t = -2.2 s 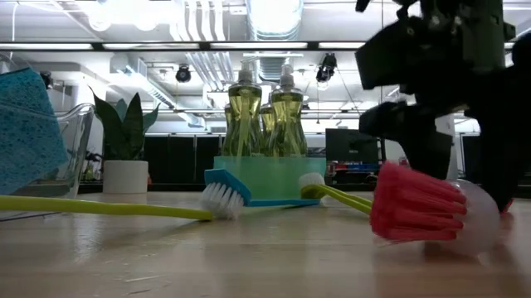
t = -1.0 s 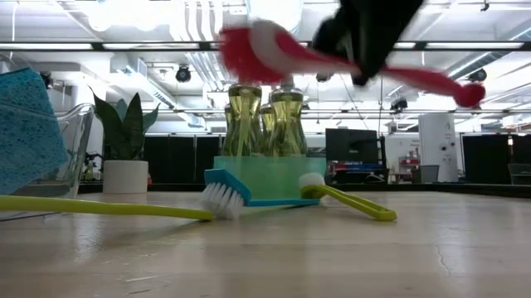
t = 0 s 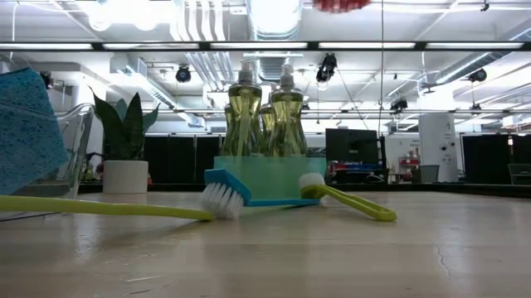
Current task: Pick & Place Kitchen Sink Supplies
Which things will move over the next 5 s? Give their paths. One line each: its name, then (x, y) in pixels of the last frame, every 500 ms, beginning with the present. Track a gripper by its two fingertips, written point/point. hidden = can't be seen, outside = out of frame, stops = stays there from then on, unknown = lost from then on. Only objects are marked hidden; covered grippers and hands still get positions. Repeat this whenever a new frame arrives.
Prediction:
red dish brush: (342, 2) hidden hidden (528, 78) hidden hidden hidden hidden hidden hidden hidden
robot's right gripper: outside outside outside outside outside outside outside (367, 18)/(385, 28) (309, 98)/(340, 107) (311, 172)/(342, 172) (327, 207)/(349, 203)

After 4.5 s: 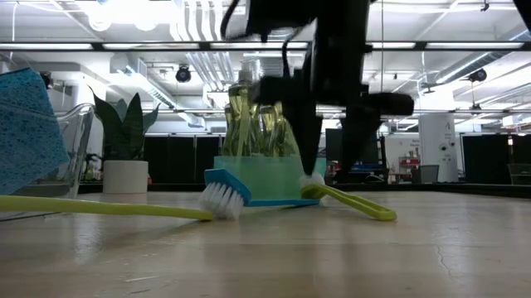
lime green dish brush: (342, 197) (345, 197) (355, 170) (399, 77) (455, 18) hidden hidden hidden hidden hidden hidden
robot's left gripper: outside outside outside outside outside outside outside outside outside (242, 71)/(259, 44) (251, 152)/(276, 137)
robot's right gripper: (311, 172)/(342, 172) (327, 207)/(349, 203) (349, 197)/(353, 197) (385, 61)/(392, 65) outside outside outside outside outside outside outside

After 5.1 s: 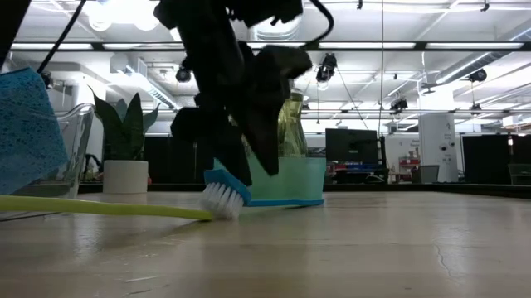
blue dish brush: (247, 196) (242, 197) (241, 196) (275, 159) hidden hidden hidden hidden hidden hidden hidden
robot's left gripper: (248, 164)/(274, 152) (237, 196)/(256, 193) (245, 192)/(249, 192) (297, 120)/(302, 116) outside outside outside outside outside outside outside

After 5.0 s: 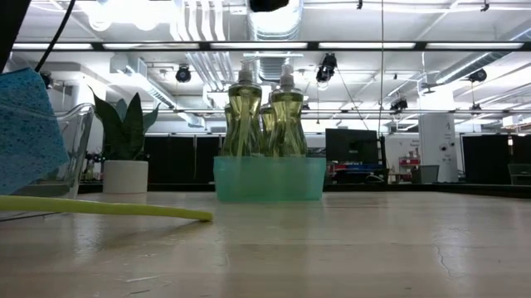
lime green dish brush: (90, 207) (90, 207) (90, 207) (87, 207) (134, 150) (183, 93) hidden hidden hidden hidden hidden
robot's left gripper: outside (204, 36)/outside (109, 127)/(129, 78) (94, 196)/(105, 169) (161, 162)/(164, 158) outside outside outside outside outside outside

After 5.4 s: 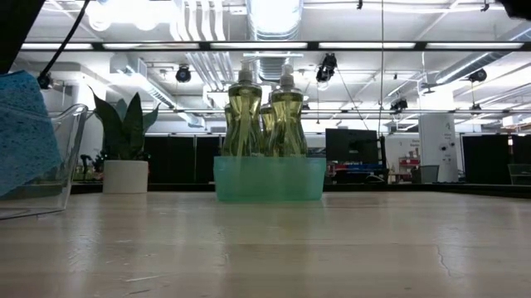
robot's left gripper: outside outside outside outside outside (164, 13)/(164, 13) (149, 39)/(149, 39) (139, 37)/(139, 37) (136, 59)/(136, 59) (135, 64)/(135, 64) (135, 64)/(135, 64)
robot's right gripper: outside outside outside outside (445, 4)/(445, 4) (462, 12)/(462, 12) (460, 53)/(459, 53) (458, 61)/(457, 61) (445, 90)/(445, 90) stops

